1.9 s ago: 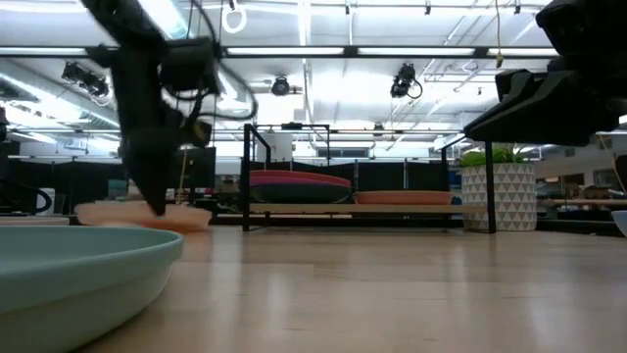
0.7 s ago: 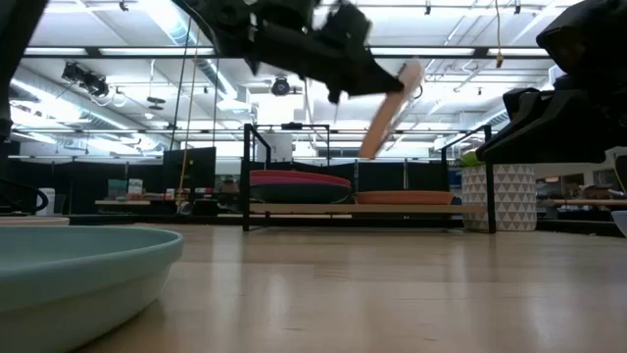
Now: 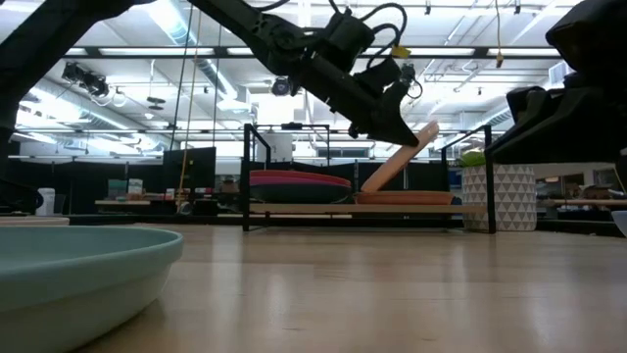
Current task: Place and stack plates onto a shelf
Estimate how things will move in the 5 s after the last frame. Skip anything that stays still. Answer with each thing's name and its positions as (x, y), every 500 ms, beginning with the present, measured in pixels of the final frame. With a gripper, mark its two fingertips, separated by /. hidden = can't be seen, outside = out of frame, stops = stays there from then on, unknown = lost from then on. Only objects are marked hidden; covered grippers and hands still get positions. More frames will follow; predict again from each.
peach plate: (400, 159) (395, 163) (399, 174) (402, 185) (405, 192) stops
robot's left gripper: (419, 143)/(419, 143) (412, 151)/(413, 150) (409, 151)/(412, 151) (396, 144)/(399, 145) (389, 177)/(391, 182) (387, 158)/(388, 162) (321, 145)/(321, 141) (103, 137)/(100, 137) outside outside outside
robot's right gripper: (493, 159)/(488, 158) (493, 157)/(488, 155) (493, 157)/(488, 155) (479, 141)/(474, 139) (479, 145)/(475, 143) (481, 147)/(477, 145) (473, 152)/(469, 150) (434, 128)/(430, 126) (407, 114)/(403, 113) (396, 114)/(392, 113) (377, 116)/(374, 115)

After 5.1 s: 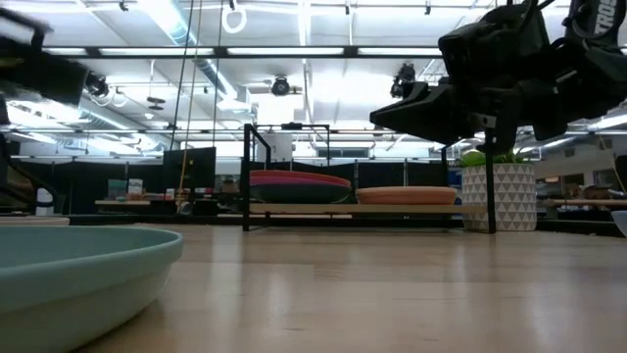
peach plate: (407, 194) (407, 194) (407, 194) (407, 194) (407, 194) (407, 194) (407, 194) (406, 194) (403, 194) (398, 194) (391, 194)
pale pink plate: (8, 228) (16, 216) (24, 204) (144, 156) (292, 99) (362, 113) (387, 156) (404, 163) (401, 173) (397, 178) (389, 180)
orange plate: (405, 198) (405, 198) (405, 198) (405, 198) (405, 198) (405, 198) (405, 198) (405, 198) (402, 198) (398, 198) (391, 198)
robot's left gripper: outside outside outside (125, 56)/(124, 56) (299, 49)/(299, 49) (358, 112)/(358, 112) (390, 153)/(390, 153) (407, 165)/(407, 165) (406, 173)/(406, 173) (393, 176)/(393, 176) (383, 176)/(383, 176)
robot's right gripper: (376, 120)/(373, 119) (376, 120)/(372, 119) (377, 125)/(374, 124) (380, 128)/(377, 127) (433, 144)/(427, 144) (482, 168)/(475, 169) (526, 152)/(517, 153) (538, 144)/(528, 145) stops

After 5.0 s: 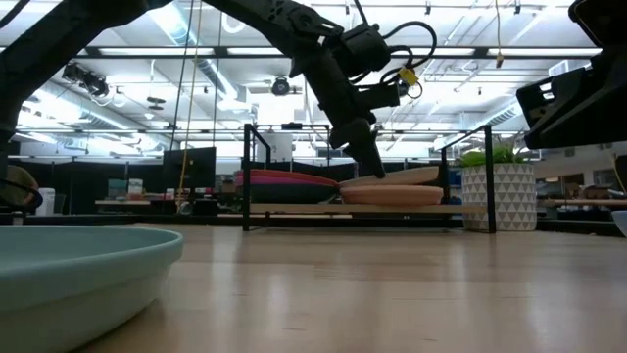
robot's left gripper: (383, 176)/(383, 176) (379, 164)/(379, 167) (316, 175)/(318, 176) (317, 180)/(320, 182) (336, 190)/(339, 192) (319, 174)/(322, 175) (272, 183)/(275, 185) (273, 185)/(272, 187) (281, 165)/(280, 166) (273, 105)/(270, 95) (168, 63)/(152, 43)
robot's right gripper: (540, 144)/(529, 145) (540, 145)/(529, 146) (535, 149)/(525, 149) (530, 147)/(521, 147) (532, 149)/(522, 149) (532, 150)/(523, 150) (531, 147)/(522, 147) (531, 147)/(522, 147) (531, 148)/(522, 148) (503, 141)/(495, 139) (465, 141)/(460, 139)

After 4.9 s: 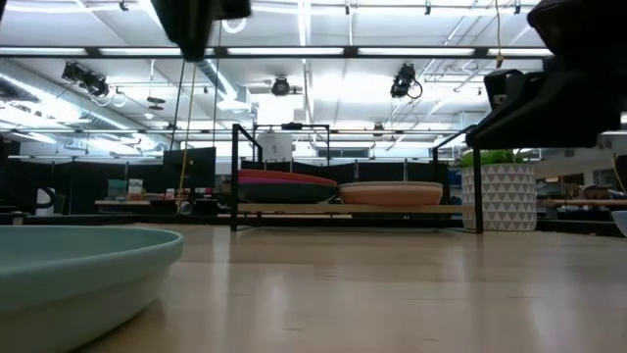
mint green plate: (34, 282) (34, 282) (34, 282) (41, 270) (51, 261) (65, 255) (71, 252) (71, 252) (72, 252) (78, 250) (85, 248)
robot's left gripper: (199, 67)/(187, 51) outside outside outside outside outside outside (35, 117)/outside (20, 217)/outside (23, 232)/outside outside
robot's right gripper: (475, 145)/(469, 143) (422, 112)/(418, 110) (403, 107)/(399, 106) (410, 111)/(405, 111) (412, 116)/(407, 115) (415, 117)/(410, 116) (417, 114)/(411, 114) (417, 111)/(411, 111) (425, 109)/(418, 109) stops

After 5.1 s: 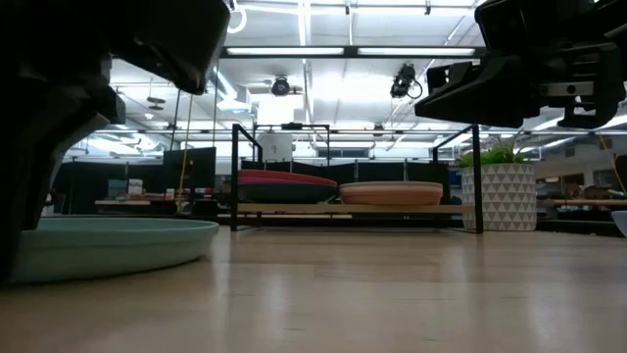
mint green plate: (86, 248) (196, 146) (336, 108) (371, 134) (393, 150) (395, 168) (393, 177) (391, 185) stops
robot's left gripper: outside (217, 84)/(216, 83) (315, 113)/(315, 114) (353, 142)/(352, 142) (375, 154)/(374, 154) (375, 168)/(373, 170) (364, 156)/(360, 160) (353, 169)/(352, 174) (369, 150)/(369, 153) (379, 160)/(373, 158) (358, 184)/(348, 184)
robot's right gripper: (426, 112)/(419, 112) (435, 124)/(427, 124) (508, 127)/(495, 129) (517, 171)/(507, 171) (479, 142)/(473, 142) (480, 143)/(474, 143) (479, 143)/(473, 143) (480, 137)/(474, 137) (483, 141)/(476, 141) (478, 149)/(473, 148) (510, 187)/(505, 188)

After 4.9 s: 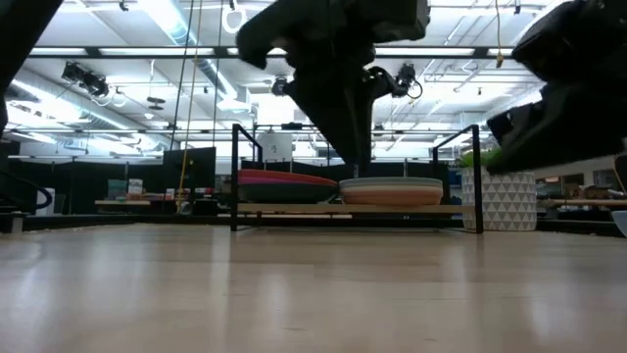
blue plate: (621, 223) (621, 223) (621, 223) (621, 223) (609, 198) (591, 140) (568, 75) (541, 49) (525, 51) (407, 119) (312, 151)
robot's left gripper: (363, 166)/(354, 165) (308, 214)/(300, 215) (277, 221)/(272, 222) (292, 216)/(288, 217) (335, 186)/(326, 189) (416, 100)/(387, 133) (469, 53)/(444, 97) (495, 26)/(478, 60) (471, 72)/(465, 83) (388, 125)/(384, 132) (307, 154)/(306, 159)
robot's right gripper: (494, 169)/(489, 169) (591, 165)/(581, 168) outside outside (613, 205)/(613, 205) (553, 179)/(553, 179) (514, 152)/(514, 152) (490, 122)/(490, 123) (473, 96)/(466, 110) (458, 28)/(454, 41) (485, 51)/(479, 63)

